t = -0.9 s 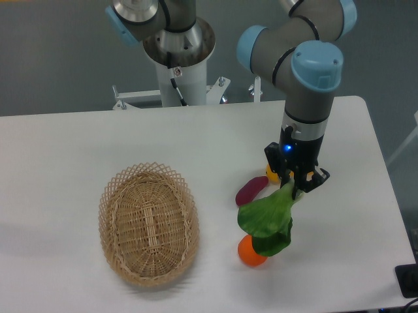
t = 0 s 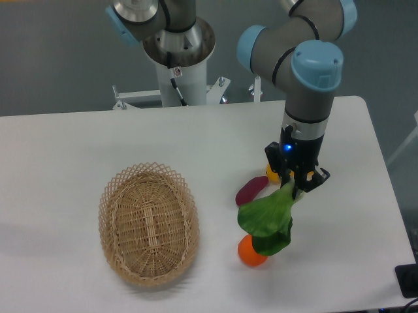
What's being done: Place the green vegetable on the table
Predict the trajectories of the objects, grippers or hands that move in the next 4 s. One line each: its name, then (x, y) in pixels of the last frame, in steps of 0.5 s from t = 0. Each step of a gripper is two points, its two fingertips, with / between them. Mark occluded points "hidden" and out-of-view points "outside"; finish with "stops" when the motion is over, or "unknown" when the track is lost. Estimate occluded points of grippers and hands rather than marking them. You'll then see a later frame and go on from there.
green leafy bok choy: (269, 218) (277, 229) (291, 235) (293, 237) stops
gripper: (295, 195)/(286, 189) (302, 206)/(293, 200) (319, 216)/(312, 209) (319, 218)/(302, 201) (328, 219)/(301, 196) (359, 216)/(327, 194) (326, 215)/(293, 192) (293, 201)/(262, 177) (279, 199)/(247, 177)

